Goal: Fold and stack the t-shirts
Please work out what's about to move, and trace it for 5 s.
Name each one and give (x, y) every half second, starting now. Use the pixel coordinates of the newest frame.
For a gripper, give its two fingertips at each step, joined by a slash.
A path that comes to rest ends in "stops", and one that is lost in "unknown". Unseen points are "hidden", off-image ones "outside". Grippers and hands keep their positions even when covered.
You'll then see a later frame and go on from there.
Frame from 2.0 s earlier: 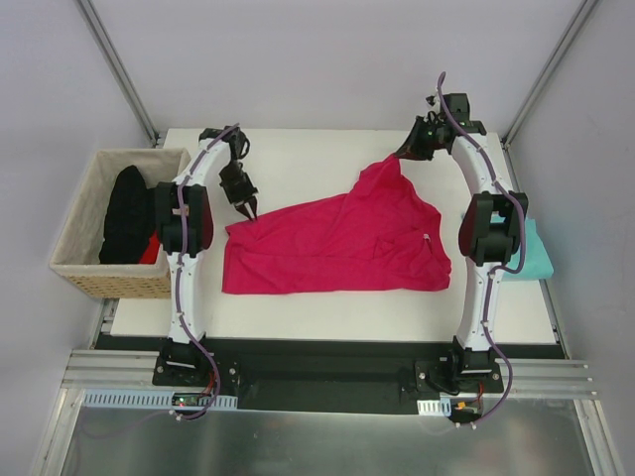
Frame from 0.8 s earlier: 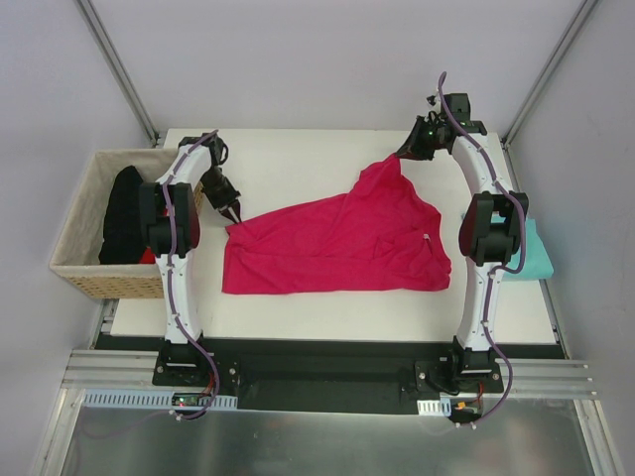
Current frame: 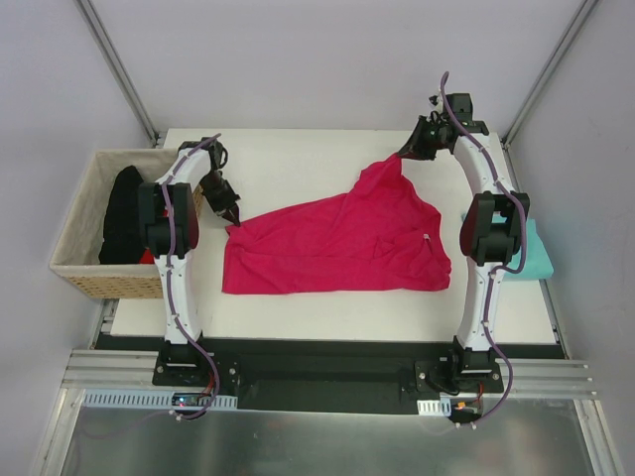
magenta t-shirt: (347, 242) (348, 242) (348, 242) (348, 242) (348, 242) (346, 241) (344, 240) (342, 241) (339, 244) (339, 249) (341, 253)
robot's left gripper: (237, 227)/(237, 227) (238, 220)/(239, 220) (236, 225)/(238, 224) (238, 229)/(239, 229) (239, 221)/(239, 221) (238, 213)/(239, 213) (238, 207)/(238, 207) (235, 205)/(235, 205) (232, 210)/(232, 209) (235, 221)/(235, 221) (232, 228)/(232, 228)
robot's right gripper: (399, 155)/(399, 155) (402, 155)/(402, 155) (403, 155)/(403, 155) (403, 155)/(403, 155) (404, 154)/(404, 154) (405, 154)/(405, 154) (409, 151)/(409, 151) (410, 162)/(410, 162) (414, 177)/(414, 178) (415, 195)/(415, 195) (420, 207)/(421, 207)

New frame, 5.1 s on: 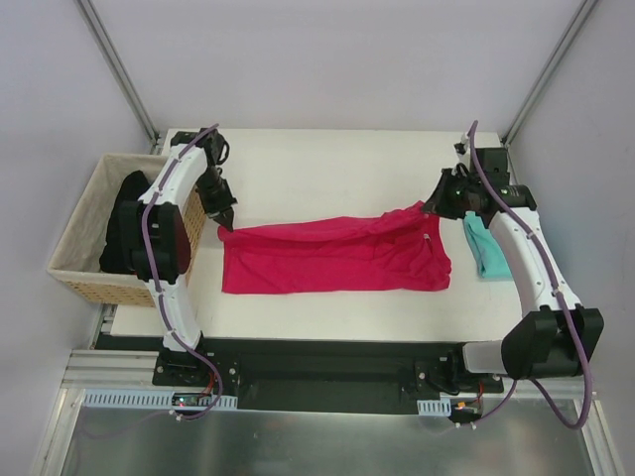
magenta t-shirt: (341, 254) (345, 258) (345, 260) (345, 261) stops
robot's left gripper: (231, 230)/(232, 230) (234, 241)/(235, 241) (236, 246)/(236, 246) (234, 253)/(235, 253) (234, 259)/(235, 259) (234, 260)/(234, 260) (232, 268)/(233, 268) (233, 269)/(233, 269) (232, 272)/(233, 271) (236, 262)/(237, 262) (237, 259)/(238, 259)
robot's right gripper: (422, 209)/(422, 209) (426, 225)/(426, 225) (430, 237)/(430, 237) (431, 241)/(431, 241) (436, 244)/(436, 244) (437, 250)/(438, 250) (438, 255)/(439, 255) (435, 261)/(436, 261) (433, 260)/(433, 260) (431, 261)/(431, 261) (424, 269)/(441, 272)

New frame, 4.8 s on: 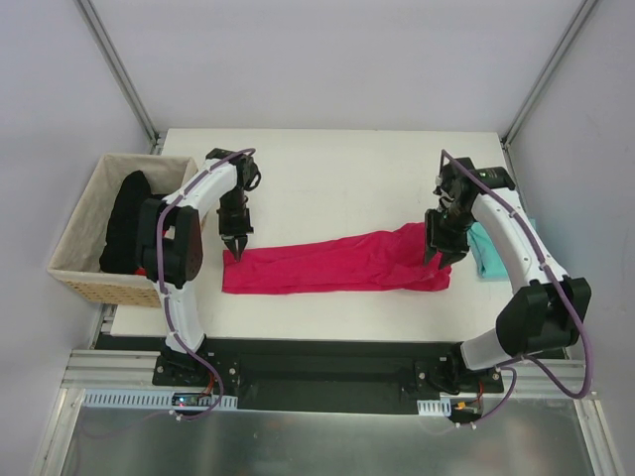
robot's left gripper: (237, 260)/(238, 260) (239, 255)/(240, 254) (245, 238)/(246, 238) (245, 242)/(246, 242) (244, 251)/(244, 251) (244, 251)/(244, 251) (244, 250)/(245, 250) (236, 259)/(238, 259) (224, 273)/(228, 273) (224, 275)/(231, 275) (231, 276)/(231, 276)
robot's right gripper: (425, 265)/(438, 267) (424, 252)/(442, 255) (424, 239)/(438, 241) (428, 234)/(439, 236) (436, 246)/(437, 247) (435, 232)/(435, 232) (436, 224)/(436, 224) (429, 225)/(443, 229) (422, 231)/(436, 234) stops

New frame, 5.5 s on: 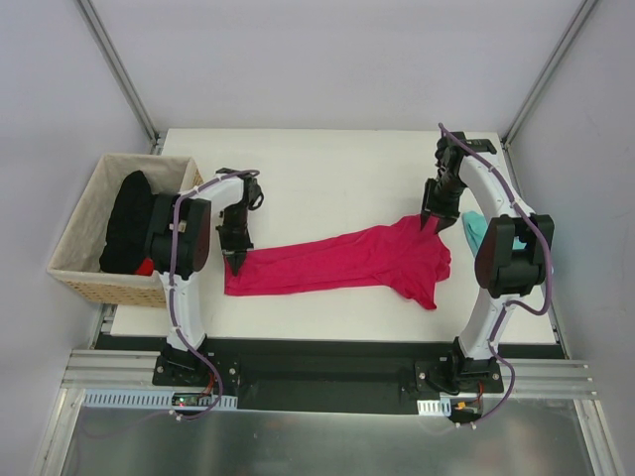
magenta t-shirt: (352, 263) (352, 263) (352, 263) (352, 263) (352, 263) (350, 261) (339, 253) (337, 245) (337, 247) (340, 256) (344, 258)
robot's left gripper: (233, 275)/(233, 275) (232, 257)/(233, 256) (230, 258)/(230, 258) (228, 261)/(228, 260) (228, 259)/(228, 259) (228, 256)/(228, 256) (227, 221)/(228, 221) (220, 211)/(220, 211) (218, 214)/(218, 214) (216, 238)/(216, 238) (219, 265)/(220, 265)
robot's right gripper: (422, 229)/(434, 232) (403, 251)/(416, 253) (399, 269)/(413, 271) (396, 270)/(407, 272) (399, 271)/(401, 271) (401, 264)/(401, 264) (406, 205)/(406, 205) (421, 197)/(421, 197) (415, 199)/(415, 199) (410, 232)/(410, 232) (411, 244)/(411, 244)

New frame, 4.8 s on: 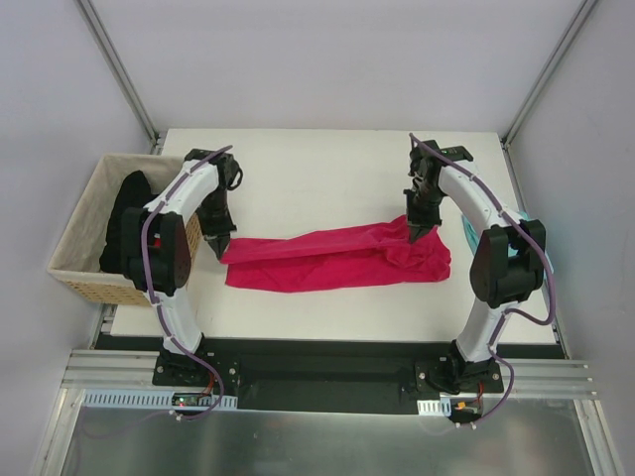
robot's left gripper: (216, 258)/(217, 258) (221, 268)/(222, 268) (217, 272)/(218, 272) (219, 265)/(220, 264) (221, 257)/(223, 257) (220, 255)/(221, 255) (221, 251)/(222, 251) (221, 249)/(223, 249) (221, 249)/(223, 249) (220, 255)/(221, 255) (220, 257)/(221, 257)
robot's right gripper: (412, 241)/(412, 241) (410, 245)/(410, 245) (407, 251)/(407, 251) (399, 256)/(405, 256) (403, 251)/(417, 251) (419, 253)/(430, 254) (422, 256)/(425, 257) (424, 248)/(424, 248) (422, 244)/(428, 245) (421, 248)/(427, 249) (419, 254)/(422, 255)

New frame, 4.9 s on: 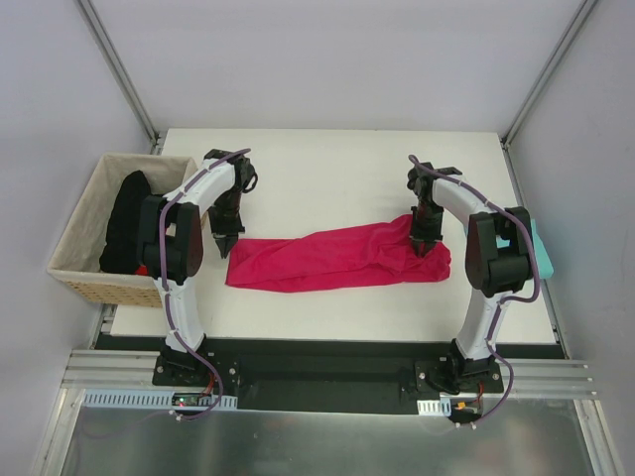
robot's left gripper: (220, 257)/(221, 257) (220, 257)/(221, 257) (220, 257)/(221, 257) (220, 257)/(221, 257) (220, 257)/(221, 257) (220, 258)/(221, 258) (220, 256)/(221, 256) (221, 252)/(222, 252) (224, 218)/(225, 218) (227, 227)/(228, 227) (234, 238)/(235, 238)
robot's right gripper: (419, 254)/(422, 255) (421, 253)/(421, 253) (426, 237)/(426, 237) (436, 225)/(436, 225) (434, 244)/(434, 244) (435, 265)/(435, 265) (434, 234)/(440, 234) (425, 243)/(429, 243) (421, 230)/(425, 231) (416, 246)/(420, 246) (413, 233)/(417, 233)

